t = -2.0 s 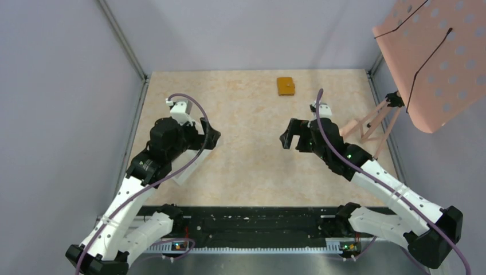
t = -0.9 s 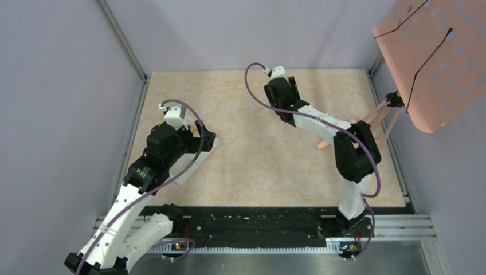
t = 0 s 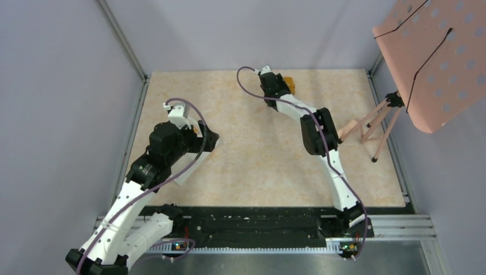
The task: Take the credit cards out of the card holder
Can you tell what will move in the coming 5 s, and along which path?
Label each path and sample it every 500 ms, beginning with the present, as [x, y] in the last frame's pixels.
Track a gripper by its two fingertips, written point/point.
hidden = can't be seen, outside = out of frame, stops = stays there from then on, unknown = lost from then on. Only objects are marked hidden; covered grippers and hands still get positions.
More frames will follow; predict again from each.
orange card holder: [286, 86] hidden hidden [289, 84] [287, 84] [284, 83] [278, 105] [265, 151] [270, 165] [274, 177] [274, 179]
robot's left gripper: [197, 134]/[217, 135] [194, 134]/[214, 133] [189, 133]/[210, 132] [190, 134]/[211, 133] [189, 133]/[210, 132] [188, 133]/[209, 132] [186, 133]/[208, 132] [186, 135]/[208, 133] [203, 141]/[221, 139] [226, 162]/[241, 161] [235, 173]/[248, 170]
robot's right gripper: [278, 94]/[286, 89] [285, 94]/[285, 94] [284, 91]/[290, 89] [287, 80]/[301, 79] [288, 84]/[299, 86] [290, 87]/[290, 87] [286, 107]/[286, 107] [275, 151]/[275, 151] [290, 169]/[290, 169] [282, 173]/[287, 173] [273, 176]/[279, 175]

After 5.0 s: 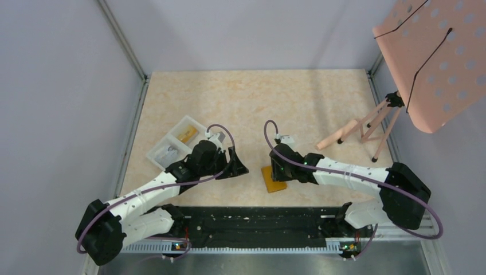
orange card holder: [274, 179] [273, 179] [269, 178] [265, 177] [262, 176] [260, 177] [260, 176] [262, 177] [265, 180] [263, 183] [262, 184]
robot's left gripper: [235, 173]/[248, 170] [235, 173]/[248, 171] [236, 175]/[248, 172] [237, 177]/[250, 175] [245, 174]/[260, 173] [246, 173]/[261, 172] [246, 174]/[260, 173] [253, 173]/[254, 173] [253, 174]/[253, 174] [248, 178]/[248, 178] [247, 180]/[247, 180]
robot's right gripper: [272, 176]/[279, 175] [273, 176]/[279, 175] [275, 173]/[275, 173] [273, 172]/[273, 172] [269, 167]/[269, 167] [267, 169]/[267, 169] [267, 168]/[267, 168] [271, 169]/[274, 169] [269, 166]/[274, 166] [270, 180]/[278, 180] [264, 180]/[271, 181]

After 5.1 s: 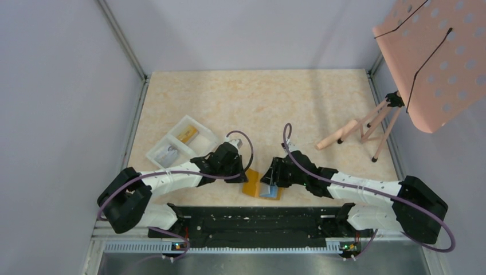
robot's right gripper: [261, 180]/[268, 180] [267, 179]/[275, 181] [268, 181]/[276, 183] [268, 182]/[277, 183] [261, 179]/[269, 181] [255, 178]/[261, 179] [261, 178]/[271, 180] [268, 183]/[277, 186] [265, 185]/[273, 187] [263, 184]/[271, 186] [260, 182]/[270, 185]

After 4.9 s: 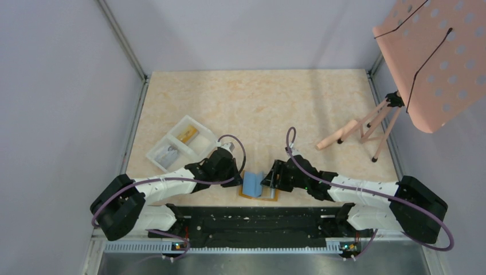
robot's left gripper: [244, 183]/[244, 183] [243, 182]/[243, 182] [243, 183]/[243, 183] [240, 180]/[242, 180] [236, 175]/[242, 174] [241, 184]/[242, 184] [244, 185]/[245, 185] stops
robot's right gripper: [261, 183]/[270, 185] [261, 182]/[269, 184] [262, 181]/[267, 182] [270, 180]/[274, 180] [258, 177]/[261, 177] [255, 184]/[257, 184] [257, 184]/[259, 184] [257, 184]/[259, 185] [256, 183]/[258, 184] [258, 184]/[259, 184] [260, 184]/[260, 184]

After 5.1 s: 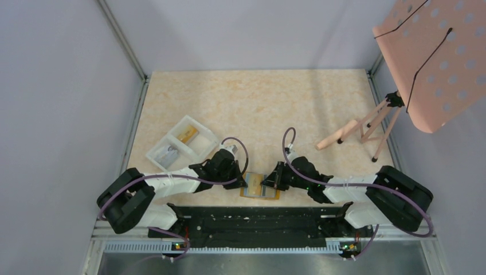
gold credit card: [254, 185] [255, 185] [256, 185] [257, 185] [257, 184] [258, 184] [261, 183] [264, 183] [271, 178] [275, 165] [277, 158]
robot's left gripper: [247, 186]/[247, 186] [247, 186]/[247, 186] [248, 187]/[248, 187] [249, 187]/[249, 187] [249, 187]/[249, 187] [250, 187]/[250, 187] [250, 187]/[250, 187] [250, 187]/[250, 187] [250, 187]/[250, 187] [251, 170]/[259, 169] [264, 166]/[271, 164]
robot's right gripper: [260, 182]/[260, 182] [264, 182]/[265, 183] [261, 184]/[263, 184] [259, 182]/[262, 183] [259, 182]/[261, 183] [259, 183]/[259, 183] [263, 183]/[263, 183] [265, 183]/[265, 183] [275, 178]/[275, 178] [278, 163]/[278, 163] [280, 159]/[280, 159]

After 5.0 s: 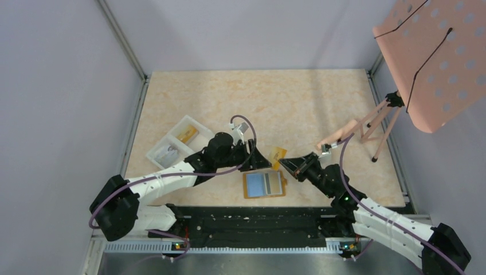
gold credit card: [277, 158] [273, 164] [268, 171] [264, 178] [263, 173] [262, 167] [260, 161] [241, 152] [216, 141] [193, 132] [187, 134]
robot's left gripper: [264, 166]/[271, 164] [271, 166]/[271, 166] [266, 174]/[266, 174] [259, 186]/[259, 186] [254, 187]/[259, 187] [248, 169]/[256, 169] [250, 164]/[254, 163] [252, 162]/[252, 162] [229, 145]/[229, 145] [188, 130]/[188, 130] [179, 126]/[179, 126]
robot's right gripper: [280, 159]/[280, 159] [277, 160]/[277, 160] [273, 168]/[279, 168] [268, 176]/[272, 172] [269, 172]/[269, 172] [267, 159]/[267, 159] [268, 158]/[268, 158] [269, 158]/[269, 158] [273, 161]/[277, 161] [274, 167]/[281, 167] [275, 167]/[282, 167]

